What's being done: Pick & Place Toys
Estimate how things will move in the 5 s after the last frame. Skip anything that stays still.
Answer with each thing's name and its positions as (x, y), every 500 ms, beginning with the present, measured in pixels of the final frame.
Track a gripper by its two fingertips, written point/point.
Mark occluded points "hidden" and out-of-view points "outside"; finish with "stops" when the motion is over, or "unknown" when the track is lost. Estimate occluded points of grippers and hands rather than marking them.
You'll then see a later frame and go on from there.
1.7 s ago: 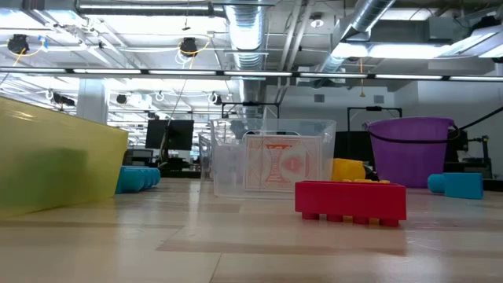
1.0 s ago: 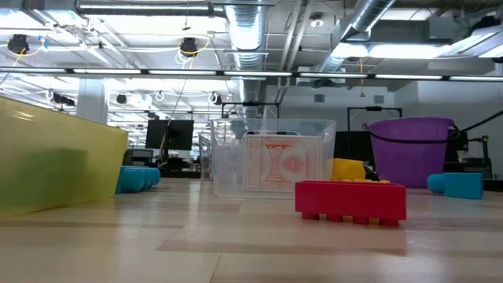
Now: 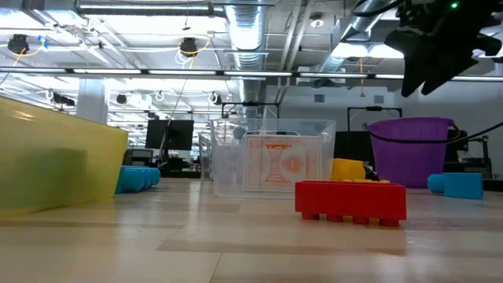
yellow toy brick: (366, 198) (366, 198) (366, 198) (366, 198) (366, 198) (366, 198) (365, 198) (363, 198) (361, 197) (358, 196) (375, 181)
robot's right gripper: (402, 95)/(420, 94) (395, 102)/(410, 102) (380, 84)/(382, 92) (383, 56)/(366, 75) (382, 150)/(364, 154) (365, 162)/(353, 163) (376, 206)/(359, 199) (375, 205)/(359, 199) (358, 196)/(347, 193) (357, 195)/(348, 193) (381, 196)/(364, 193)

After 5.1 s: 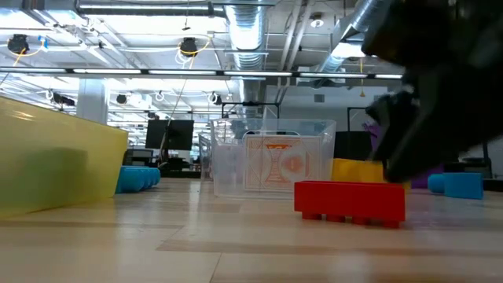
yellow toy brick: (380, 178) (371, 9) hidden hidden hidden hidden hidden hidden hidden (110, 6) (10, 17)
robot's left gripper: outside outside outside outside outside outside outside outside outside (90, 11)/(62, 1) outside
robot's right gripper: (384, 181)/(367, 180) outside outside outside outside outside outside outside outside/(329, 11) outside/(330, 15) outside/(331, 18)

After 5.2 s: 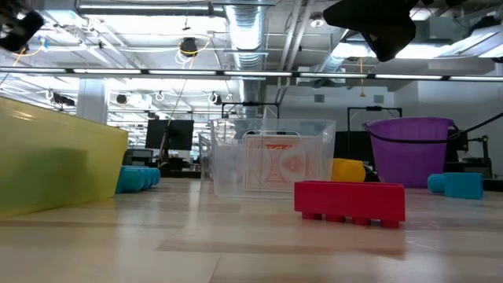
robot's right gripper: outside/(331, 18) outside/(334, 17) outside/(333, 18) outside/(333, 18) outside/(333, 17) outside/(333, 17) outside/(333, 17) outside/(333, 18) (339, 32)/(327, 74) (361, 56)/(370, 78) (405, 123)/(420, 127)

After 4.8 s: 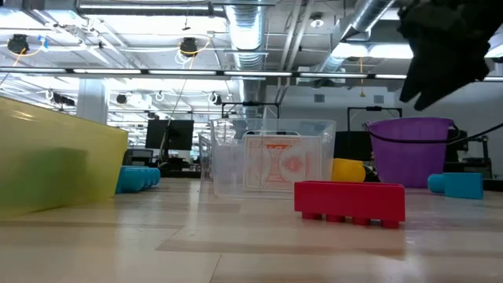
blue toy block: (457, 186) (457, 186) (457, 186) (457, 186) (459, 186) (469, 186) (482, 186) (485, 185) (428, 115) hidden hidden
robot's right gripper: (400, 100)/(414, 109) (417, 165)/(432, 159) (423, 180)/(436, 171) (420, 180)/(430, 170) (426, 185)/(433, 173) (438, 192)/(444, 180) (450, 193)/(452, 186) (447, 190)/(451, 185) (397, 135)/(401, 134) (338, 11)/(341, 18) outside

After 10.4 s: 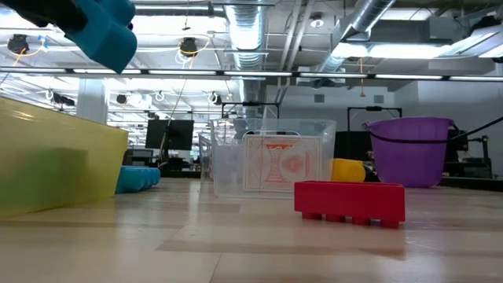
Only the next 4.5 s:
blue toy block: (101, 30) (74, 79) (22, 71) hidden hidden hidden hidden hidden hidden hidden
robot's left gripper: (115, 42)/(89, 26) (85, 86)/(60, 72) outside outside outside outside outside outside outside (12, 93)/outside

